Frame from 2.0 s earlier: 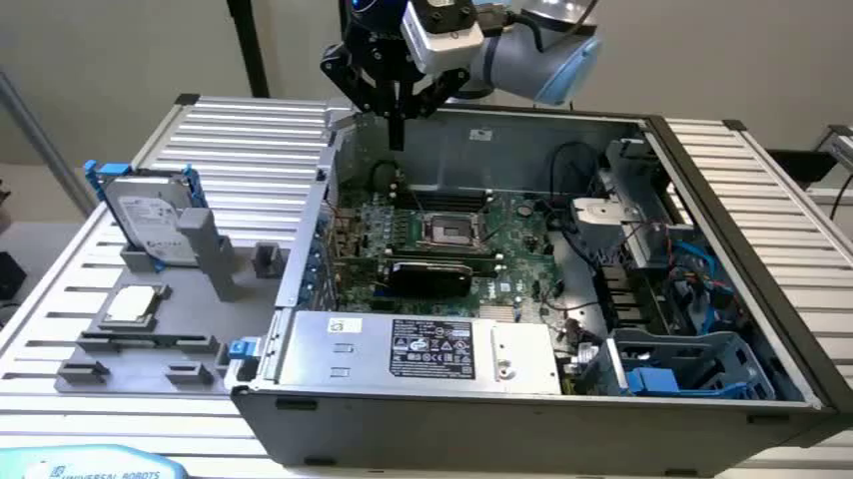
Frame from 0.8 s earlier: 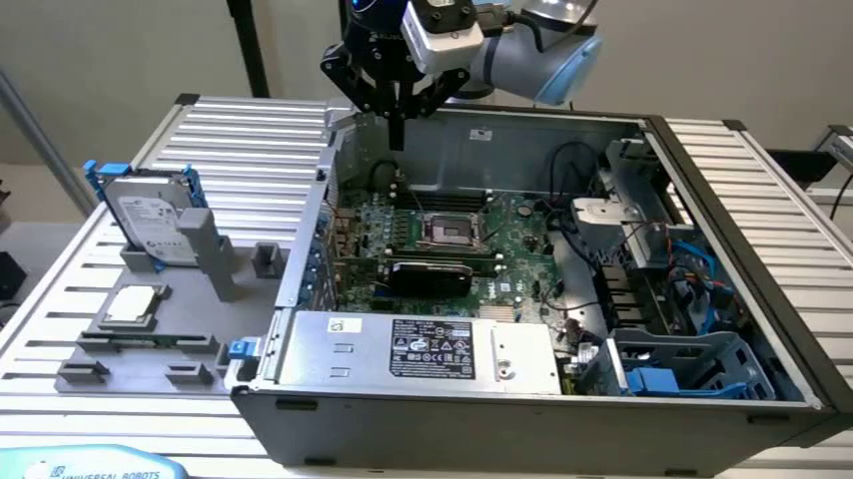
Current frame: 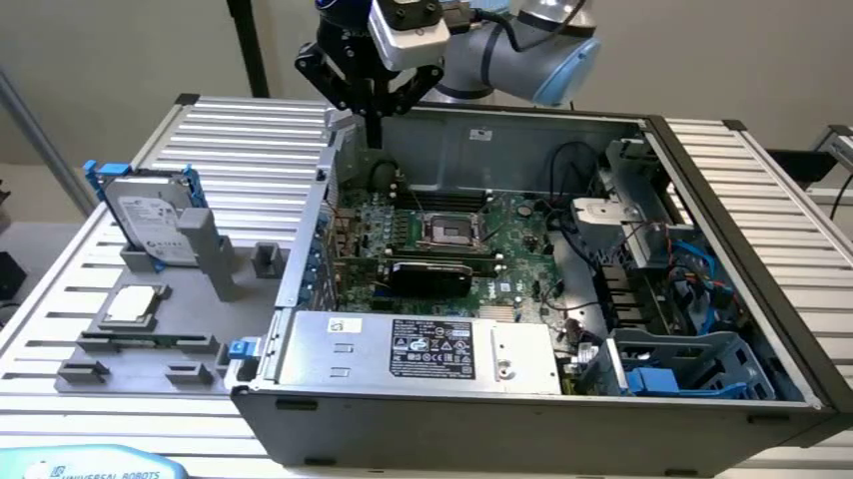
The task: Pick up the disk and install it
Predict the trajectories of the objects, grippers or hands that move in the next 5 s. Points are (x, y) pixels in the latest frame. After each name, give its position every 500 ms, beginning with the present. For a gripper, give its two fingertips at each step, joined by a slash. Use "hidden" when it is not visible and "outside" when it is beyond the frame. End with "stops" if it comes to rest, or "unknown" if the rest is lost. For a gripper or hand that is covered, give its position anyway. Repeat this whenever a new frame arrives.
gripper: (376, 146)/(375, 146) (353, 144)/(352, 144) (329, 142)/(328, 142) (306, 140)/(305, 140) (283, 138)/(282, 138) (261, 136)/(260, 136) (238, 134)/(238, 134) (216, 132)/(216, 132) (195, 130)/(194, 130) (174, 131)/(173, 131) (153, 132)/(152, 132)

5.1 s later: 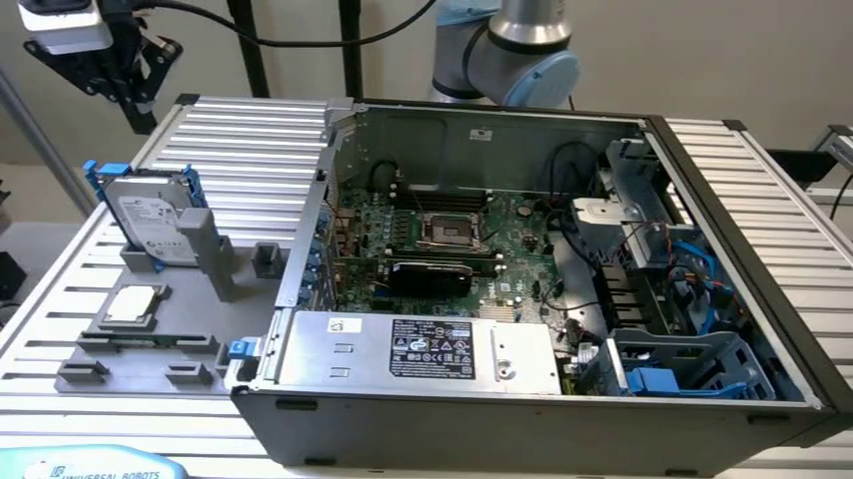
gripper: (149, 132)/(148, 132) (128, 134)/(128, 133) (108, 135)/(107, 135) (95, 135)/(94, 135) (94, 135)/(93, 135) (94, 135)/(93, 135) (94, 135)/(93, 135) (106, 136)/(105, 136) (110, 138)/(109, 138) stops

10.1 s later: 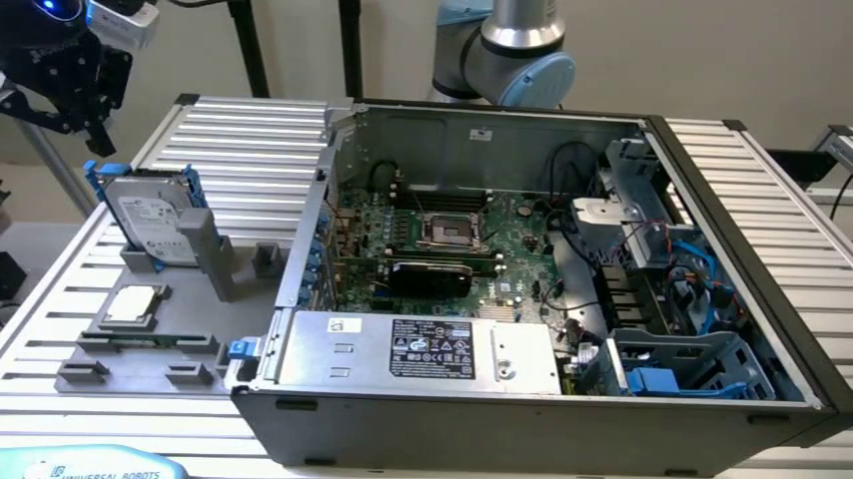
gripper: (108, 154)/(107, 154) (107, 154)/(107, 154) (107, 155)/(106, 155) (107, 155)/(107, 156) (109, 156)/(109, 156) (112, 156)/(111, 157) (112, 156)/(112, 156) (111, 154)/(108, 158) (115, 148)/(102, 166) (119, 151)/(104, 173) (122, 156)/(107, 178)

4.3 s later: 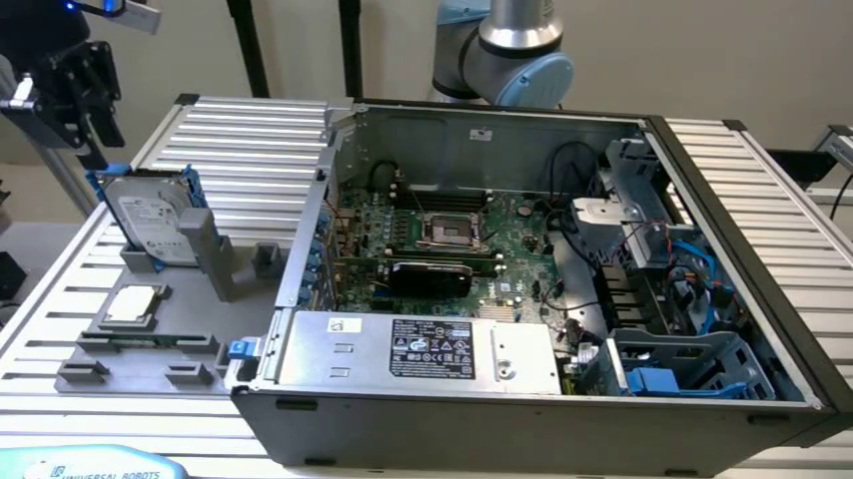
gripper: (117, 149)/(102, 170) (121, 155)/(106, 176) (123, 159)/(109, 180) (126, 162)/(111, 184) (129, 167)/(114, 189) (132, 173)/(118, 195) (135, 179)/(122, 201) stops

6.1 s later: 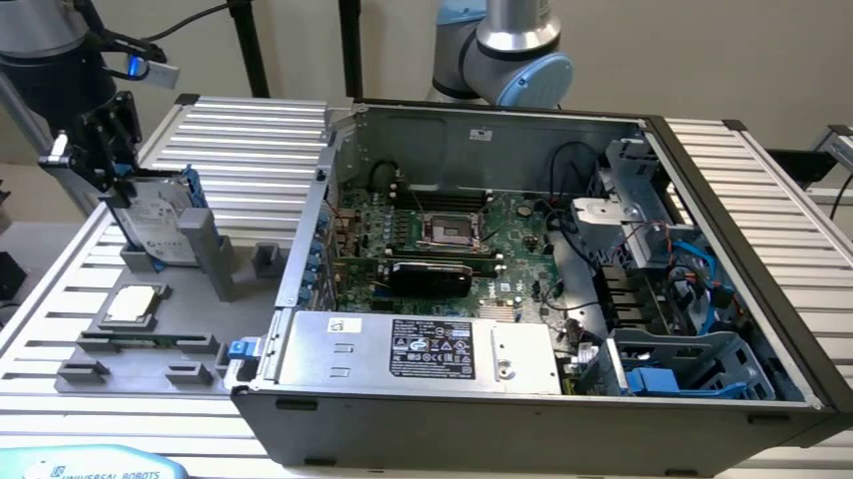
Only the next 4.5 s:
hard drive in blue caddy: (155, 214) (155, 215) (155, 215) (156, 215) (156, 216) (156, 216) (156, 216) (155, 214) (151, 205) (147, 197)
gripper: (138, 185)/(124, 207) (135, 190)/(127, 204) (135, 191)/(127, 204) (134, 193)/(126, 206) (133, 194)/(125, 207) (133, 194)/(125, 207) (133, 194)/(125, 207) (132, 192)/(124, 205) (127, 182)/(119, 195) (119, 166)/(110, 180)

